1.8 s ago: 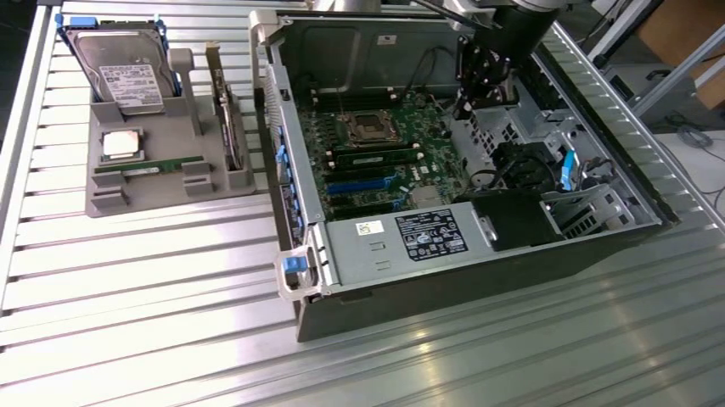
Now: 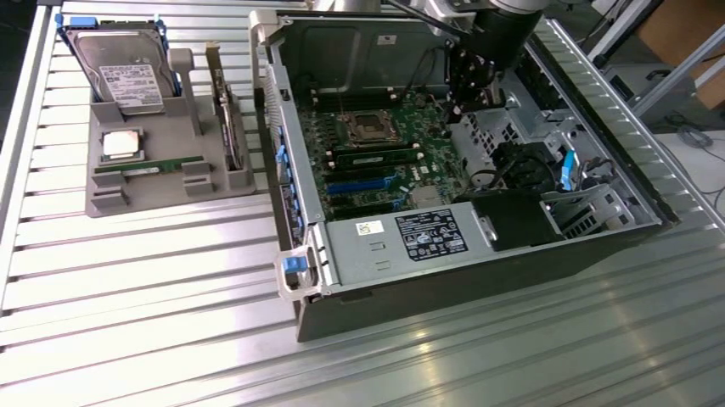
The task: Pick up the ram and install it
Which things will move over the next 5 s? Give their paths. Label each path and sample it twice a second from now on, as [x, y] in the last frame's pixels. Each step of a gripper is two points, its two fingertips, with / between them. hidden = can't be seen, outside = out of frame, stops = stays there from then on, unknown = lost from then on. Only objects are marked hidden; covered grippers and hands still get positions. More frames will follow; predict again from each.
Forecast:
gripper: [451, 119]/[451, 120] [450, 121]/[450, 121] [448, 124]/[448, 125] [445, 126]/[445, 126] [440, 128]/[440, 129] [435, 131]/[435, 131] [428, 134]/[428, 134] [424, 137]/[424, 137] [422, 141]/[422, 141] [419, 143]/[419, 143] [418, 145]/[418, 146]

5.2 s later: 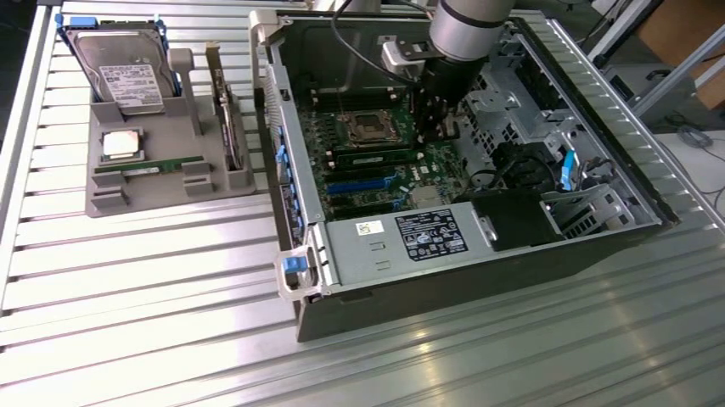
gripper: [417, 147]/[417, 147] [416, 150]/[416, 150] [416, 150]/[416, 151] [414, 143]/[414, 143] [392, 145]/[392, 145] [373, 147]/[373, 147] [359, 149]/[359, 149] [350, 151]/[350, 152] stops

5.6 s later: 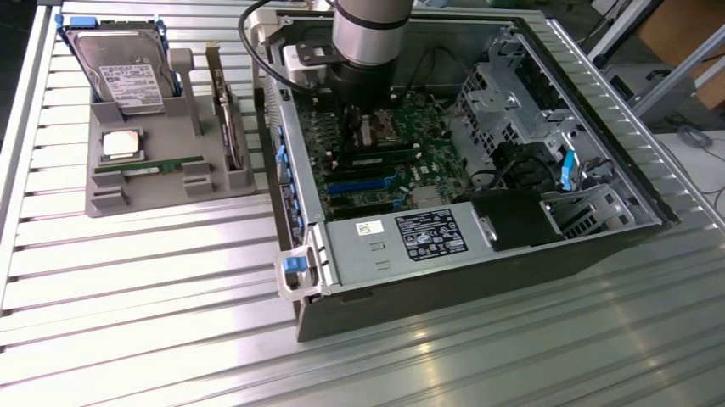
gripper: [347, 157]/[347, 157] [353, 152]/[353, 153] [379, 150]/[379, 151] [400, 148]/[400, 149] [415, 145]/[415, 145] [429, 144]/[429, 144] [442, 140]/[443, 140] [450, 133]/[450, 133] [458, 128]/[458, 128] [452, 128]/[452, 129] [457, 124]/[458, 124]

